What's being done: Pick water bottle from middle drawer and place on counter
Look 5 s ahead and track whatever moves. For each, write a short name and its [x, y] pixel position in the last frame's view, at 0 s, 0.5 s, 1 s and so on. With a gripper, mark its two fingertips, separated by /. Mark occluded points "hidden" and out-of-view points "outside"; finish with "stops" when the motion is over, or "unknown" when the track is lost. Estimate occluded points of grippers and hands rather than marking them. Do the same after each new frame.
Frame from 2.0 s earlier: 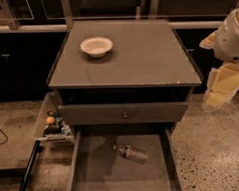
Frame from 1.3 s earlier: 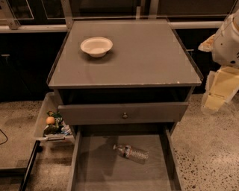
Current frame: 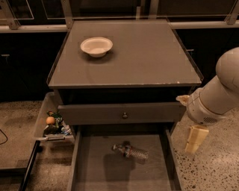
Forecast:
robot gripper with yellow fingers: [176, 98]/[188, 152] [174, 104]/[183, 155] [171, 112]/[179, 160] [166, 123]/[171, 170] [159, 132]/[165, 178] [157, 133]/[161, 178] [154, 135]/[155, 177] [149, 138]/[148, 178] [144, 141]/[142, 178] [143, 140]/[139, 176] [141, 140]/[136, 175]

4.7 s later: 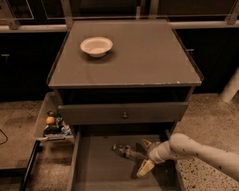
clear plastic water bottle: [131, 153] [131, 153] [131, 153] [131, 154] [131, 154] [131, 154] [133, 151] [137, 146] [141, 142] [144, 139] [145, 130]
robot gripper with yellow fingers: [142, 140]/[138, 175] [140, 140]/[135, 174] [137, 143]/[133, 170] [135, 147]/[132, 164] [134, 148]/[132, 162] [134, 148]/[132, 163] [137, 145]/[136, 160] [141, 140]/[140, 156] [145, 136]/[144, 151] [150, 133]/[147, 148] [151, 125]/[149, 139]

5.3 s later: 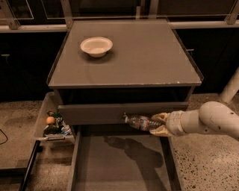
clear plastic water bottle: [145, 123] [145, 124] [148, 127] [150, 120] [147, 97] [148, 95] [148, 83] [143, 65] [139, 53] [142, 50] [145, 47]
robot gripper with yellow fingers: [151, 118]/[150, 131] [151, 118]/[150, 133] [154, 119]/[153, 136] [155, 111]/[155, 131] [153, 86]/[154, 107] [154, 84]/[155, 104] [153, 73]/[153, 93] [149, 56]/[150, 76] [145, 44]/[145, 63] [148, 43]/[147, 60] [152, 42]/[149, 57]

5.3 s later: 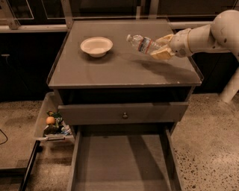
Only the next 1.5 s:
clear plastic water bottle: [147, 46] [146, 50] [145, 54] [144, 55]
robot gripper with yellow fingers: [154, 42]/[150, 54] [153, 45]/[150, 57] [153, 48]/[149, 60] [152, 48]/[148, 62]

